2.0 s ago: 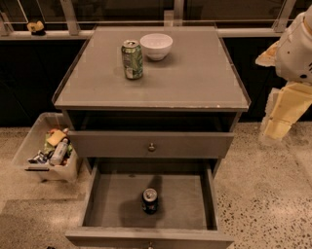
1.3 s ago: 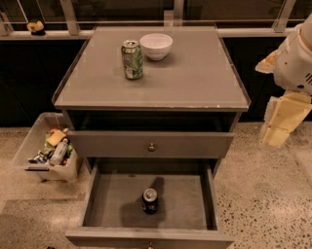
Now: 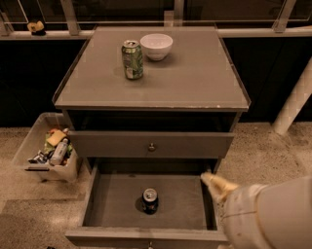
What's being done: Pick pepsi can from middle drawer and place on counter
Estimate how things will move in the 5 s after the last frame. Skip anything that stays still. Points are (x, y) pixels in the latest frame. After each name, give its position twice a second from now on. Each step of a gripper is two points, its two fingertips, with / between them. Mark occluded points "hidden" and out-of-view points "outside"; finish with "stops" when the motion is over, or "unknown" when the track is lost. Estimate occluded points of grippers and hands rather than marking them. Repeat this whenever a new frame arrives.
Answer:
robot gripper: (217, 247)/(202, 176) (206, 247)/(193, 193) (204, 247)/(194, 193) (200, 242)/(198, 167) (204, 221)/(211, 150) (204, 211)/(212, 145) (204, 201)/(214, 140) (201, 197)/(210, 137) (204, 200)/(214, 142) (203, 207)/(214, 158) (198, 210)/(208, 164)

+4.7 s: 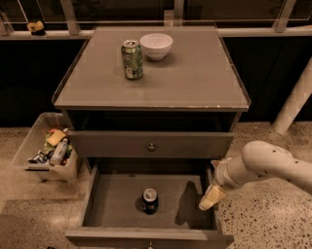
robot gripper: (201, 208)/(212, 161) (197, 211)/(206, 165) (187, 215)/(193, 172) (178, 217)/(183, 176) (170, 220)/(175, 179) (163, 223)/(168, 182) (156, 226)/(160, 185) (153, 227)/(158, 186) (149, 226)/(149, 187) (148, 225)/(148, 188) (145, 222)/(146, 193)

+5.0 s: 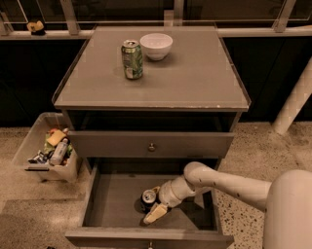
blue pepsi can: (149, 202) (148, 202) (148, 201) (148, 201) (156, 198) (166, 192) (177, 181) (182, 175) (196, 157) (194, 126) (184, 102)
robot gripper: (145, 222)/(146, 193) (144, 215)/(145, 196) (144, 212)/(145, 197) (144, 211)/(145, 196) (152, 209)/(153, 192) (163, 203)/(165, 184) (174, 194)/(177, 173) (178, 187)/(181, 167) (191, 169)/(195, 147) (189, 141)/(193, 115) (178, 117)/(182, 90)

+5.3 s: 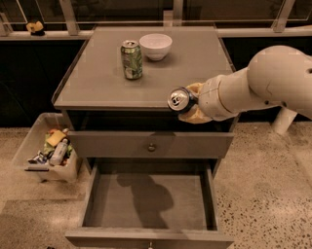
blue pepsi can: (184, 102) (184, 93) (184, 87) (183, 84) (181, 80) (179, 79) (175, 81) stops
robot gripper: (178, 117)/(182, 90) (180, 109)/(183, 83) (181, 102)/(183, 77) (181, 98)/(182, 74) (180, 95)/(180, 71) (179, 93)/(179, 70) (174, 93)/(174, 71) (173, 91)/(173, 69) stops

